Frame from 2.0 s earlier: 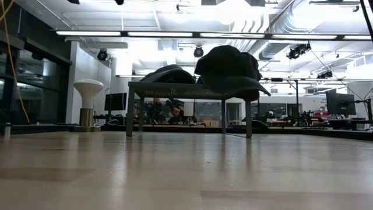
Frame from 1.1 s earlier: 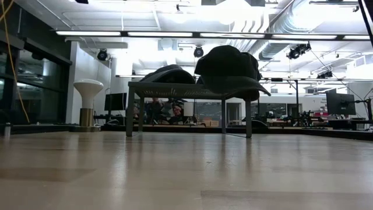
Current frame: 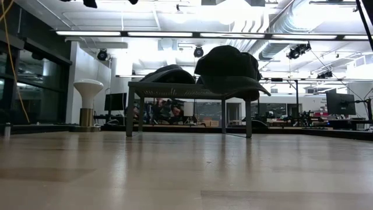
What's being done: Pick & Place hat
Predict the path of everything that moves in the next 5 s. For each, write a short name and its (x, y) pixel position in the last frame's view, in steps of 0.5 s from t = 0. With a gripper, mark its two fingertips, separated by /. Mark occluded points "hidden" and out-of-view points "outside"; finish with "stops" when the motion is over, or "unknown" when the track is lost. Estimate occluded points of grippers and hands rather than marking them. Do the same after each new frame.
dark gray baseball cap: hidden hidden hidden hidden hidden (165, 11) (162, 13) (159, 15) (157, 16) (156, 15) (157, 11)

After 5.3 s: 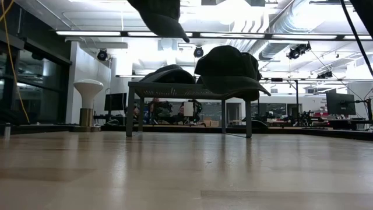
dark gray baseball cap: (157, 9) (150, 13) (152, 15) (158, 18) (157, 25) (159, 34) (161, 47) (160, 56) (159, 65) stops
robot's left gripper: outside outside (157, 5)/(157, 5) outside (164, 5)/(164, 5) (164, 15)/(164, 15) (166, 32)/(166, 32) (163, 48)/(163, 47) (160, 66)/(160, 65) (159, 66)/(161, 60) (155, 51)/(158, 42)

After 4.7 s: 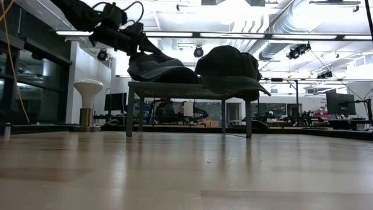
robot's left gripper: (158, 61)/(160, 52) (151, 40)/(154, 31) (154, 13)/(154, 1) (179, 18)/(180, 8) (186, 28)/(187, 21) (186, 25)/(187, 17) stops
robot's right gripper: outside outside/(216, 2) (231, 24)/(238, 26) (242, 28)/(250, 32) (241, 47)/(244, 49) (248, 46)/(255, 60) (240, 67)/(246, 82) (238, 78)/(245, 91) (238, 82)/(245, 94) (238, 81)/(245, 93) (239, 86)/(242, 89)

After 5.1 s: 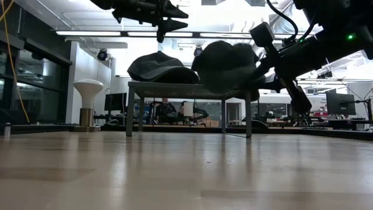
dark green baseball cap: (227, 68) (242, 83) (257, 97) (291, 107) (318, 122) stops
black baseball cap: (252, 127) (253, 125) (254, 123) (266, 122) (275, 124) (275, 124) (275, 124) (275, 124) (275, 124) (275, 119) (275, 93)
robot's right gripper: (240, 86)/(241, 88) (233, 74)/(233, 74) (233, 60)/(233, 61) (225, 24)/(225, 24) (229, 6)/(229, 6) (287, 40)/(289, 41) (306, 93)/(326, 91) (302, 111)/(324, 111) (296, 117)/(316, 120) (305, 124)/(316, 126) (308, 113)/(309, 113)

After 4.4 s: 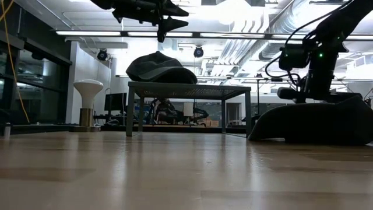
black baseball cap: (275, 124) (275, 98) (275, 73) (265, 57) (252, 43) (239, 29) (238, 17) (233, 16) (233, 16) (236, 13) (235, 11)
robot's left gripper: (187, 23)/(187, 15) (187, 23)/(187, 15) (188, 19)/(188, 10) (192, 8)/outside outside outside outside outside (197, 11)/outside (199, 3)/outside (207, 2)/(210, 4)
robot's right gripper: (304, 124)/(317, 126) (307, 120)/(308, 120) (299, 68)/(299, 68) (270, 29)/(271, 29) (255, 8)/(255, 8) (250, 4)/(250, 4) outside outside outside outside outside

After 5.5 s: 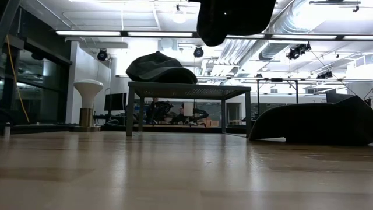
black baseball cap: (235, 10) (235, 10) (236, 9) (233, 2) (212, 7) (221, 2) (225, 2) (221, 2) (223, 3) (222, 7) (222, 28)
robot's left gripper: (208, 1)/(210, 2) (210, 0)/(210, 0) (210, 1)/(210, 1) outside outside outside outside outside outside outside outside
robot's right gripper: outside outside outside outside outside outside outside outside outside outside (225, 7)/(225, 8)

